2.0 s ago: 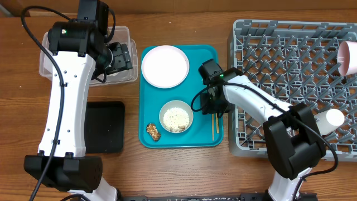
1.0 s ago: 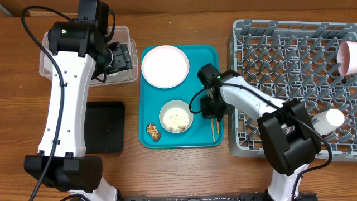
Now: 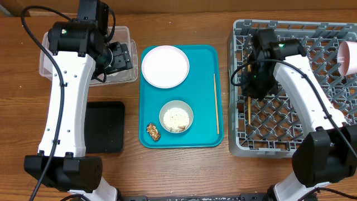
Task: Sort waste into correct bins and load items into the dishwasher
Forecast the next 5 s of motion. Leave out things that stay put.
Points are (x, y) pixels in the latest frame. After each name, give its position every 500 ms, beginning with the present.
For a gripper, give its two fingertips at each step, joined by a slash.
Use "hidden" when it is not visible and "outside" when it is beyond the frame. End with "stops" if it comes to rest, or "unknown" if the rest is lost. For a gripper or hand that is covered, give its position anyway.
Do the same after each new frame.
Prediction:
wooden chopstick: (249, 90) (247, 92) (244, 94) (243, 95) stops
wooden chopstick: (216, 104) (216, 104) (216, 104) (216, 104) (216, 104) (216, 104) (215, 105) (214, 106) (212, 104) (218, 93) (253, 81)
robot's right gripper: (249, 96)/(250, 96) (235, 91)/(245, 91) (210, 100)/(221, 100) (211, 110)/(222, 110) (213, 113)/(224, 113) (213, 111)/(224, 111) (206, 112)/(217, 111) (206, 114)/(218, 114) (212, 115)/(213, 115) (215, 97)/(215, 97) (254, 95)/(254, 95)

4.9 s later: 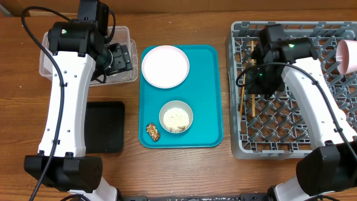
wooden chopstick: (253, 79) (251, 91) (249, 104) (247, 117) stops
small grey-white bowl: (176, 117) (176, 117) (176, 117) (176, 117) (176, 117) (176, 117) (162, 112) (131, 111) (117, 115) (109, 115) (93, 111)
white rice: (176, 119) (176, 119) (176, 119) (176, 119) (176, 119) (176, 119) (162, 116) (131, 115) (114, 122) (107, 130) (102, 133)
robot's left gripper: (102, 74)/(127, 66) (102, 74)/(127, 66) (106, 73)/(131, 66) (173, 95)/(196, 101) (186, 111)/(207, 119) (186, 124)/(196, 128) (188, 125)/(188, 125) (150, 107)/(150, 107) (121, 114)/(121, 114) (116, 114)/(116, 114) (93, 111)/(93, 111)
robot's right gripper: (253, 92)/(253, 92) (247, 103)/(255, 103) (254, 88)/(268, 90) (272, 82)/(292, 91) stops

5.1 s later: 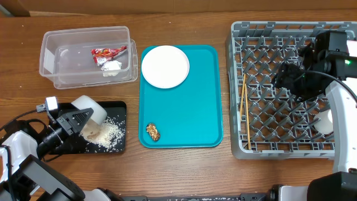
small grey-white bowl: (89, 110) (88, 106) (108, 106) (159, 104) (180, 102) (180, 100) stops
white rice: (102, 133) (100, 131) (98, 130) (95, 127) (95, 126) (97, 127) (100, 128) (100, 128) (100, 119) (99, 111) (97, 105)
black rectangular tray: (86, 127) (86, 127) (86, 127) (86, 127) (86, 127) (86, 127) (86, 127) (86, 127) (85, 117) (85, 108) (84, 102)
robot's left gripper: (92, 110)/(92, 110) (89, 105)/(89, 105) (103, 100)/(103, 100) (188, 96)/(188, 96) (181, 105)/(193, 110) (143, 113)/(144, 113) (105, 154)/(105, 154) (93, 164)/(93, 164) (96, 149)/(96, 149) (94, 137)/(94, 137) (91, 130)/(91, 130)

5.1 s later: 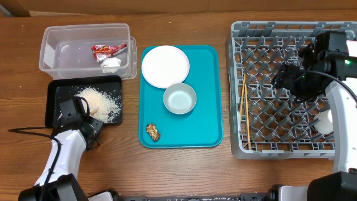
small grey-white bowl: (180, 98) (180, 98) (180, 98) (181, 99) (184, 101) (225, 78) (298, 34) (335, 34) (327, 52) (309, 58) (304, 66)
robot's left gripper: (92, 134)/(92, 134) (108, 118)/(119, 111) (125, 124)/(141, 120) (125, 123)/(141, 118) (125, 123)/(141, 118) (124, 123)/(141, 118) (123, 121)/(141, 117) stops
robot's right gripper: (272, 83)/(291, 91) (255, 75)/(274, 80) (201, 89)/(219, 88) (194, 103)/(209, 103) (199, 105)/(204, 105) (209, 94)/(209, 94) (316, 36)/(316, 36) (356, 46)/(356, 46) (334, 67)/(334, 67) (296, 67)/(317, 74) (335, 49)/(340, 52)

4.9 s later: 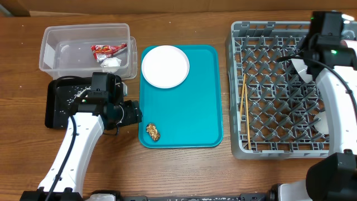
wooden chopstick: (243, 97) (243, 97) (243, 99) (252, 108) (264, 119) (264, 119) (264, 119) (264, 119) (264, 119) (257, 111) (252, 105)
wooden chopstick: (247, 117) (247, 117) (249, 119) (264, 128) (284, 138) (285, 139) (285, 139) (285, 139) (285, 139) (272, 132) (264, 127)
small grey-white bowl: (304, 66) (304, 66) (304, 66) (300, 66) (296, 64) (296, 64) (296, 64) (297, 64) (298, 64) (301, 63) (303, 62)
pale pink round plate: (165, 66) (165, 66) (165, 66) (161, 68) (156, 69) stops
grey dishwasher rack: (297, 90) (297, 90) (297, 90) (300, 90) (305, 91) (306, 91) (306, 91) (306, 91) (306, 91) (302, 90) (300, 88)
teal serving tray: (180, 96) (180, 96) (180, 96) (177, 97) (173, 98) stops
robot's right gripper: (325, 48)/(330, 50) (356, 57)/outside (337, 56)/(353, 65) (322, 40)/(340, 51) (314, 57)/(334, 68) (290, 96)/(292, 97) (260, 112)/(263, 113) (242, 98)/(244, 99) (242, 90)/(244, 91) (240, 69)/(243, 70) (242, 58)/(246, 59)

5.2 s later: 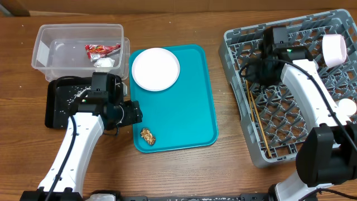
wooden chopstick: (250, 102) (250, 102) (248, 98) (246, 95) stops
wooden chopstick: (261, 124) (261, 124) (256, 120) (253, 117) (251, 114) stops
pale pink round plate: (156, 69) (156, 69) (156, 69) (156, 69) (156, 69) (156, 69) (156, 69) (171, 68) (191, 66) (263, 30) (293, 36)
robot's left gripper: (123, 120)/(141, 115) (123, 120)/(141, 115) (123, 120)/(141, 115) (123, 120)/(141, 115) (117, 124)/(137, 119) (89, 127)/(110, 114) stops
robot's right gripper: (250, 78)/(254, 80) (256, 98)/(261, 100) (253, 95)/(258, 96) (249, 93)/(256, 95) (230, 60)/(246, 63) (177, 74)/(192, 73) (171, 77)/(184, 76) (195, 78)/(197, 78) (215, 69)/(215, 69) (312, 19)/(312, 19) (318, 37)/(318, 37)

